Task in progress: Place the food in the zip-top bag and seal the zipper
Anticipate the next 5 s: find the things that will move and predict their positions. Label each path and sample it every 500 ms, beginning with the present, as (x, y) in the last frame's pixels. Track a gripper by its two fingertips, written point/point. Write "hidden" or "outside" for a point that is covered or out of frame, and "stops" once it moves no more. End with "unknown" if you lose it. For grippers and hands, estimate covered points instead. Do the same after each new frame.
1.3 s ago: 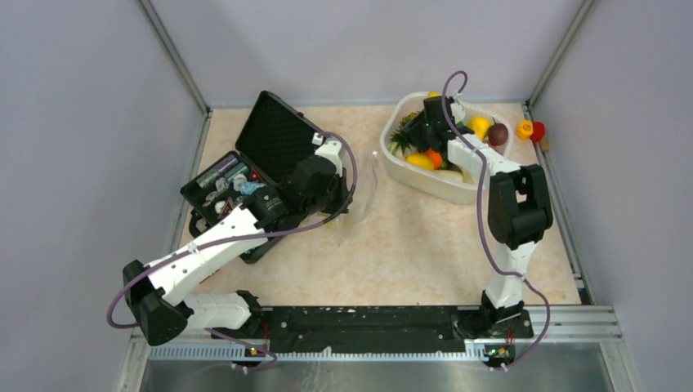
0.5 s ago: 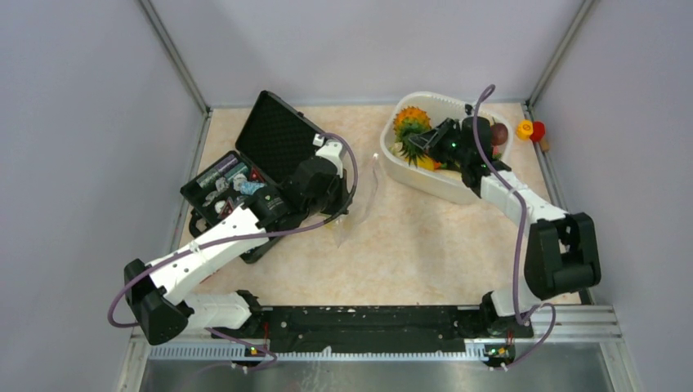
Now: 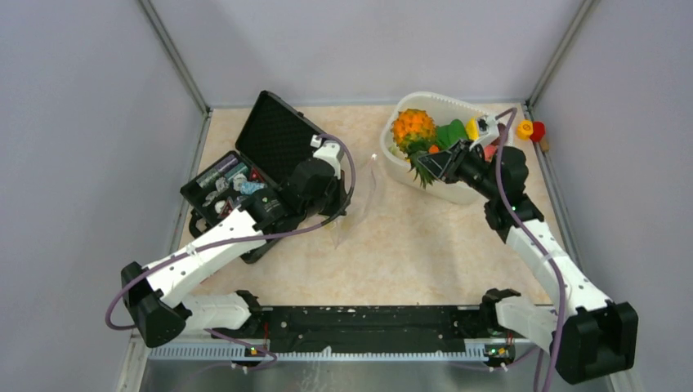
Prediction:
toy pineapple: (416, 139) (409, 160) (403, 182) (398, 202) (404, 212) (410, 223) (403, 219) (413, 198) (403, 202) (396, 213) (398, 223)
clear zip-top bag: (351, 201) (350, 204) (349, 208) (351, 210) (368, 212) (384, 214) (375, 213) (372, 212) (361, 210) (357, 210) (362, 213)
robot's left gripper: (349, 200)/(349, 200) (347, 201)/(347, 201) (351, 198)/(351, 198) (357, 203)/(357, 203) (373, 206)/(373, 206) (381, 216)/(381, 216) (373, 211)/(373, 211) (369, 207)/(369, 207) (368, 204)/(368, 204) (365, 195)/(365, 195) (373, 202)/(373, 202)
robot's right gripper: (420, 157)/(423, 157) (420, 182)/(422, 180) (399, 213)/(401, 210) (414, 216)/(417, 214) (419, 242)/(423, 240) (421, 235)/(425, 233) (411, 242)/(414, 239) (425, 222)/(429, 219) (406, 229)/(408, 227) (400, 240)/(403, 238) (410, 245)/(413, 243)

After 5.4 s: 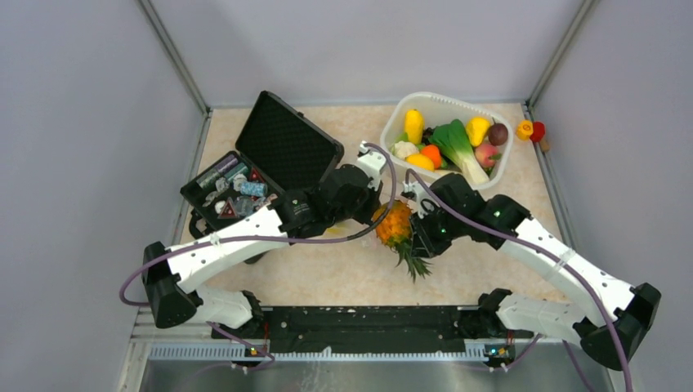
toy pineapple: (397, 231) (397, 232) (403, 223) (392, 226) (367, 203) (362, 208) (370, 201) (363, 201) (341, 209) (346, 211) (346, 211)
clear zip-top bag: (366, 213) (380, 217) (383, 217) (384, 220) (362, 204) (361, 206) (365, 198) (361, 197) (350, 205) (355, 205) (356, 205)
small yellow lemon: (335, 227) hidden hidden hidden (339, 224) (332, 225) (355, 227) (357, 235) (332, 246) stops
robot's left gripper: (380, 205)/(380, 205) (386, 212)/(386, 212) (391, 215)/(391, 215) (389, 213)/(389, 213) (357, 178)/(357, 178) (361, 181)/(361, 181) (355, 165)/(355, 165) (351, 175)/(351, 175) (345, 183)/(345, 183) (352, 191)/(352, 191) (356, 193)/(356, 193)
robot's right gripper: (412, 254)/(415, 252) (413, 253)/(415, 251) (412, 235)/(414, 234) (396, 200)/(408, 194) (412, 202)/(429, 197) (392, 209)/(403, 209) (392, 186)/(393, 186) (384, 171)/(384, 171) (393, 178)/(394, 178) (412, 162)/(431, 160) (456, 143)/(477, 149)

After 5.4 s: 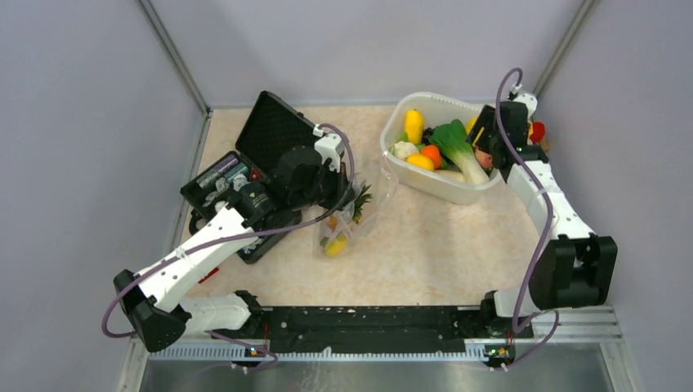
clear zip-top bag: (356, 205) (356, 205) (356, 205) (356, 209) (356, 217) (356, 213) (355, 211) (353, 214) (351, 213) (348, 214) (345, 215)
dark purple round fruit: hidden (497, 134) (496, 134) hidden (482, 142) (448, 159) (409, 190) (380, 201) (361, 221) (351, 233) (343, 244)
small yellow lemon: (336, 246) (336, 246) (336, 246) (334, 247) (328, 247) (332, 246) (332, 246) (332, 246) (329, 246) (326, 249) (323, 252)
robot's left gripper: (357, 194)/(357, 194) (356, 195)/(356, 195) (356, 196)/(356, 196) (353, 201)/(353, 201) (347, 214)/(347, 214) (356, 202)/(356, 202) (359, 198)/(359, 198) (362, 199)/(362, 199) (351, 198)/(351, 198) (333, 195)/(333, 195) (341, 196)/(341, 196)
robot's right gripper: (473, 134)/(495, 144) (487, 127)/(506, 132) (488, 130)/(505, 133) (489, 139)/(504, 141) (475, 137)/(489, 141) (447, 147)/(457, 147) (411, 190)/(417, 182) (377, 203)/(387, 194) (372, 205)/(388, 189) (423, 170)/(439, 167) (452, 158)/(471, 164)

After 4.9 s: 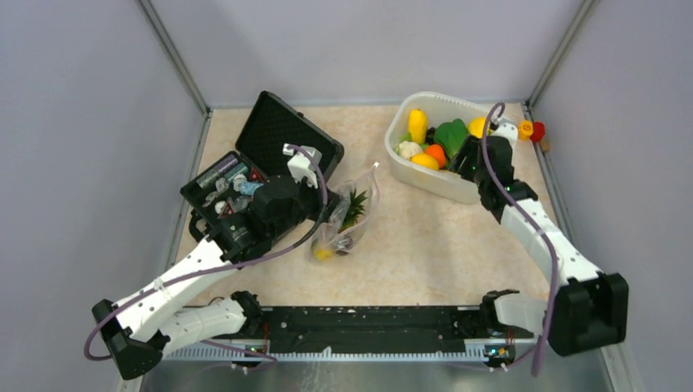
white plastic basket: (450, 146) (456, 152) (466, 168) (452, 197) (444, 207) stops
yellow toy mango: (424, 162) (427, 172) (432, 182) (412, 201) (402, 210) (401, 211) (401, 211) (402, 206) (407, 193) (375, 210) (365, 206)
toy orange: (434, 155) (438, 162) (445, 176) (428, 198) (420, 213) (419, 215) (419, 215) (419, 215) (419, 215) hidden hidden
yellow toy corn: (417, 126) (422, 129) (437, 142) (436, 165) (433, 174) stops
white toy cauliflower: (408, 151) (411, 157) (420, 166) (408, 185) (401, 192) stops
green toy bok choy: (459, 148) (461, 153) (469, 171) (454, 210) (445, 224) stops
yellow toy pear: (481, 130) (485, 135) (492, 163) hidden (471, 220) (471, 220) (471, 220) (471, 220) (471, 220) hidden (482, 218)
white toy radish: (450, 174) (450, 185) (455, 200) (432, 227) (419, 237) (417, 238) stops
robot's right gripper: (452, 158)/(470, 164) (454, 173)/(474, 182) (452, 194)/(473, 202) (418, 209)/(435, 210) (411, 201)/(428, 199) (398, 209)/(416, 204) (393, 210)/(408, 202) (403, 197)/(415, 194) (408, 188)/(418, 188) (378, 209)/(382, 198) (361, 206)/(371, 195)

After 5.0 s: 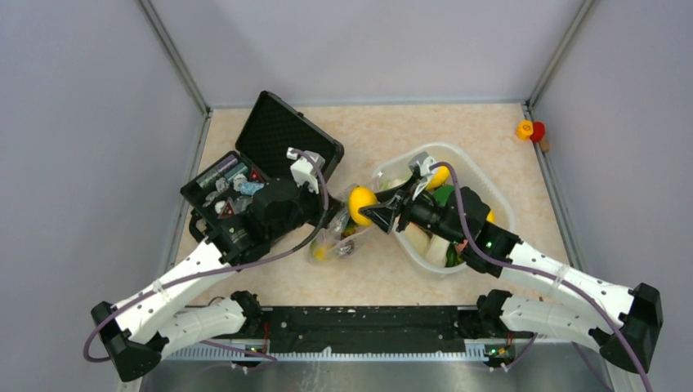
yellow toy mango: (364, 206) (351, 236) (348, 238) (348, 238) (348, 238) (348, 238) (348, 238) (348, 238) (349, 239) (354, 241) (356, 243)
toy orange: hidden (419, 215) (419, 215) (420, 213) (420, 214) (420, 215) (422, 215) (426, 198) (410, 194) (381, 205) (366, 208)
robot's right gripper: (361, 207)/(371, 196) (361, 206)/(375, 189) (391, 196)/(407, 184) (427, 186)/(448, 187) (405, 207)/(430, 205) (408, 212)/(431, 211) (413, 211)/(432, 210) (417, 194)/(435, 195) (408, 190)/(421, 186) (382, 208)/(389, 196) (362, 216)/(372, 202)

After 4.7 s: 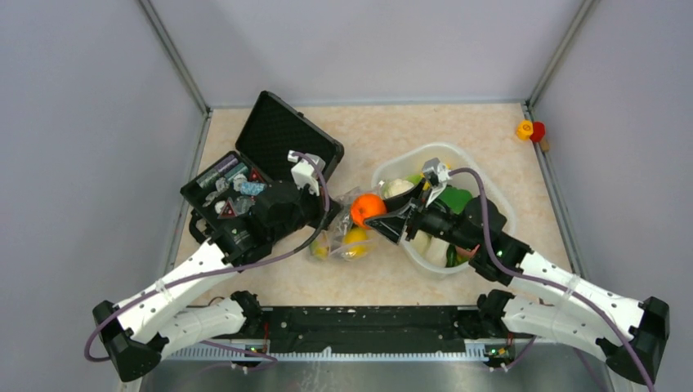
toy orange: (368, 210) (364, 217) (359, 240) (346, 239) stops
yellow toy pear: hidden hidden hidden (482, 218) (481, 218) (475, 221) (472, 221) (467, 222) (463, 221) stops
robot's left gripper: (342, 206)/(342, 206) (343, 206)/(343, 206) (342, 205)/(342, 205) (321, 201)/(321, 201) (331, 203)/(331, 203) stops
robot's right gripper: (365, 218)/(374, 204) (363, 214)/(376, 199) (363, 215)/(378, 198) (410, 190)/(424, 185) (461, 199)/(483, 209) (476, 203)/(494, 216) (473, 206)/(493, 223) (469, 206)/(486, 223) (463, 203)/(482, 219) (462, 205)/(478, 218) (454, 206)/(472, 219)

